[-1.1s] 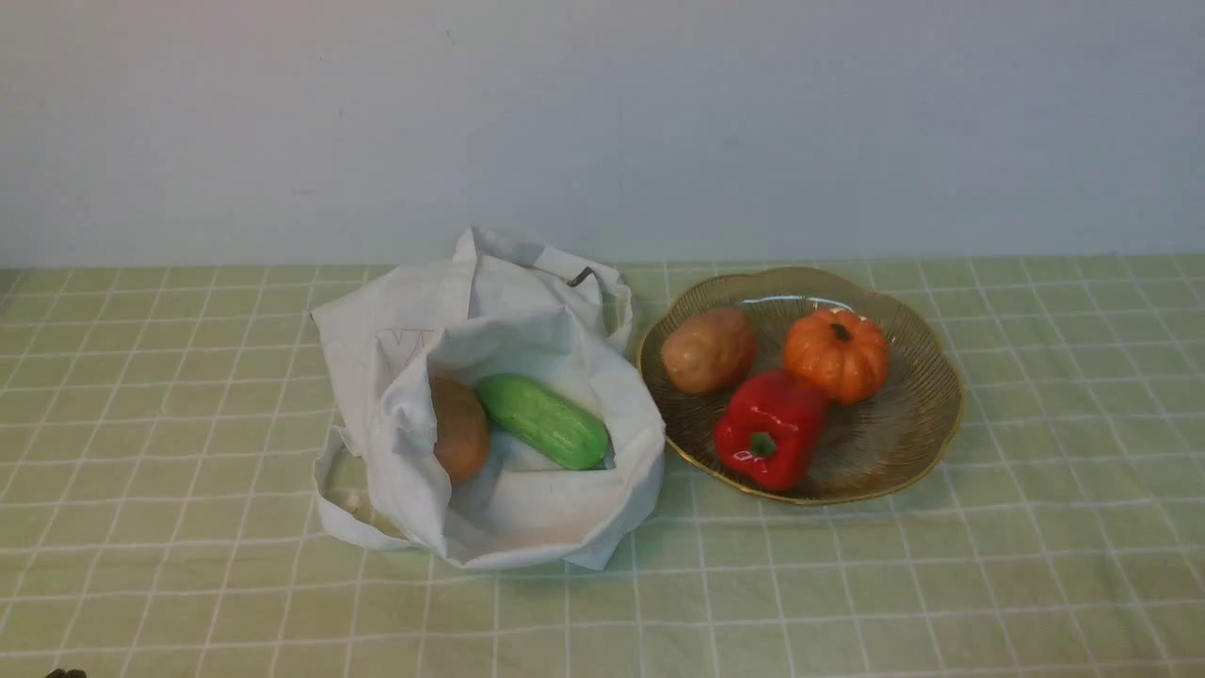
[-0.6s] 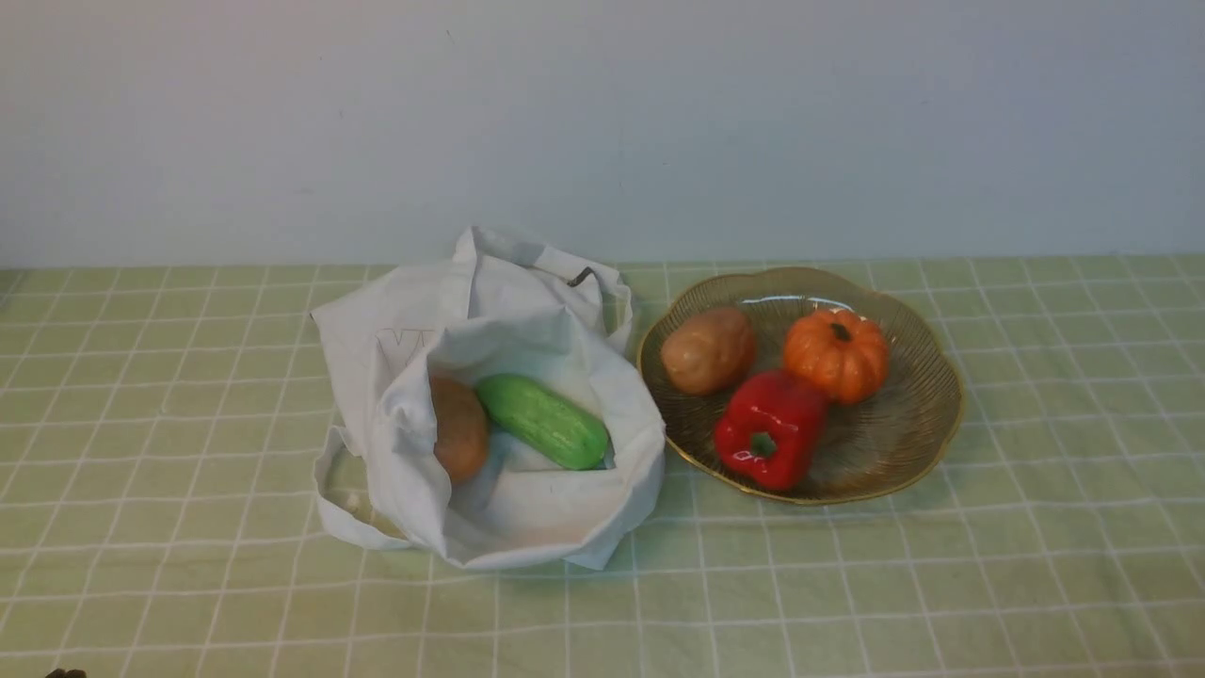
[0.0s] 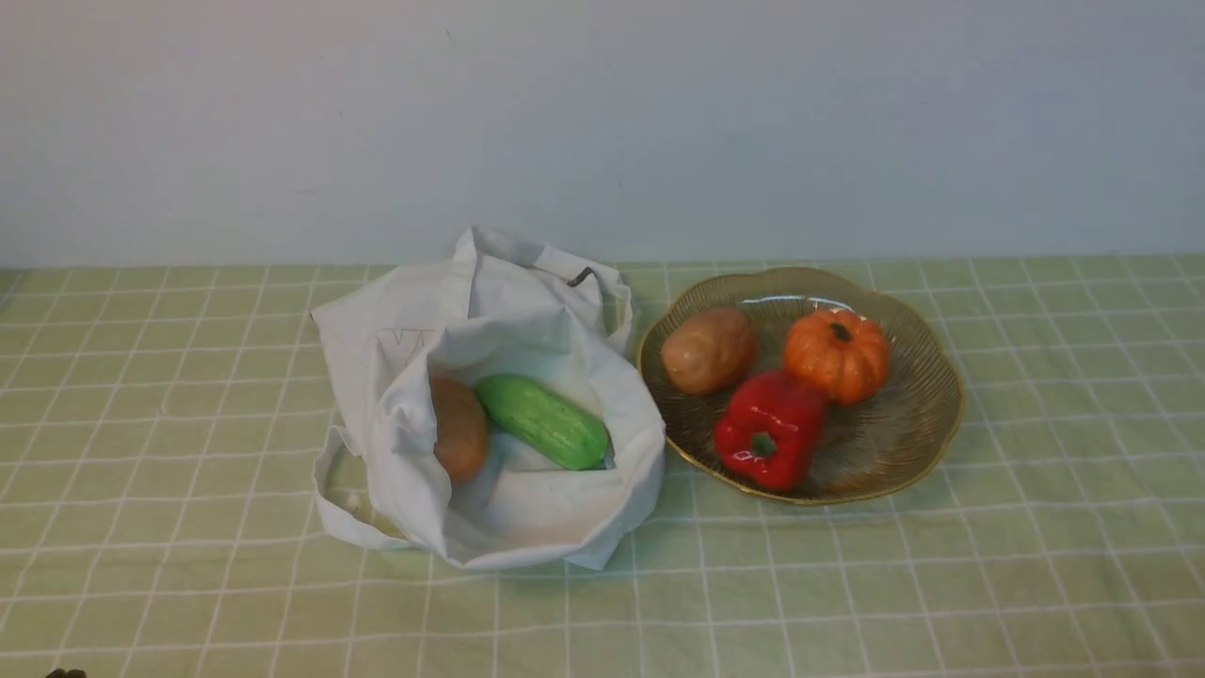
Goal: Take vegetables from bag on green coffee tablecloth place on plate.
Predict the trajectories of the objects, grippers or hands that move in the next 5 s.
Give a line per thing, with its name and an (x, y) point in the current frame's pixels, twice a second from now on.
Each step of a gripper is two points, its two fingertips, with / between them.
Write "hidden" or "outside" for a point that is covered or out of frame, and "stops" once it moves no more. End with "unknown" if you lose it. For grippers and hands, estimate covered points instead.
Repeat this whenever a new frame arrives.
brown potato: (452, 428) (452, 428) (452, 428) (452, 428) hidden (452, 428) (452, 428) (452, 428) (441, 429) (437, 426) (498, 424)
robot's left gripper: outside (179, 674)/(179, 674) (111, 601)/(111, 601) (241, 585)/(241, 585) (526, 553)/(526, 553) (560, 464)/(560, 464) (484, 439)/(509, 443) (464, 398)/(528, 408) (416, 378)/(479, 388) (426, 403)/(480, 413) (485, 380)/(548, 387)

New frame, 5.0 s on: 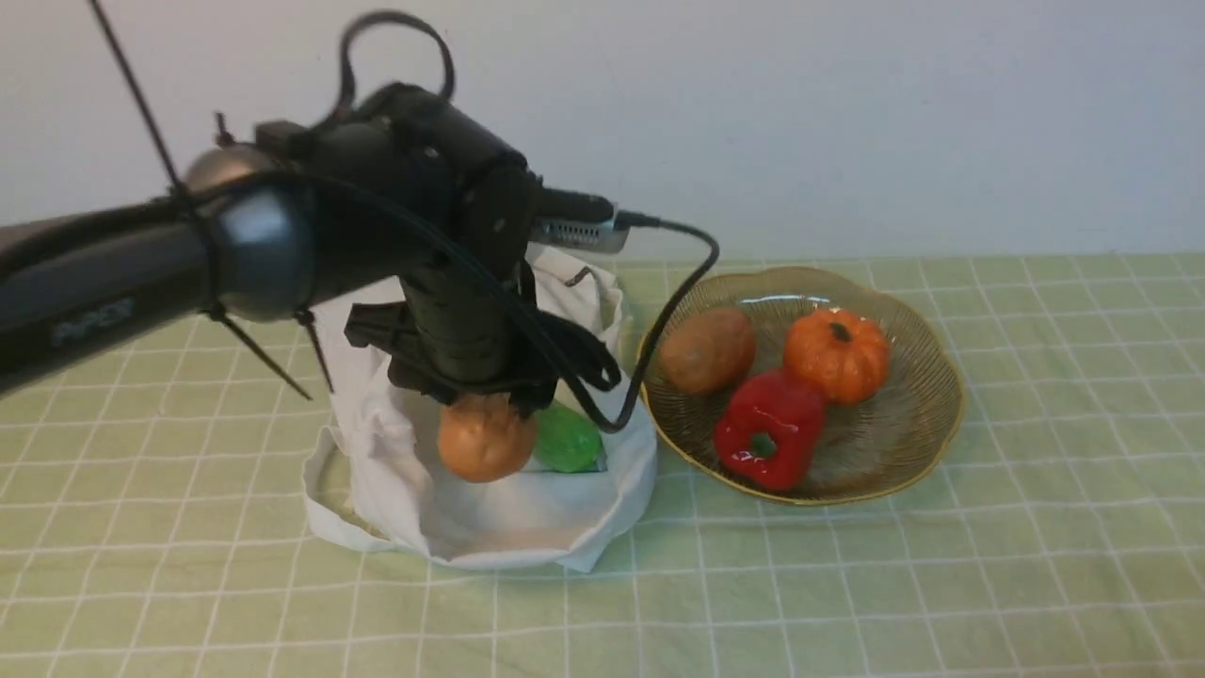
brown potato: (486, 431) (667, 327) (737, 319) (752, 319) stops
brown potato: (708, 350) (708, 350) (690, 373) (694, 382) stops
robot's left gripper: (480, 385)/(542, 393) (660, 263)/(718, 243) (678, 302)/(750, 280) (689, 266)/(768, 262) (420, 89)/(420, 89) (307, 604)/(307, 604) outside (207, 655)/(207, 655) outside stops

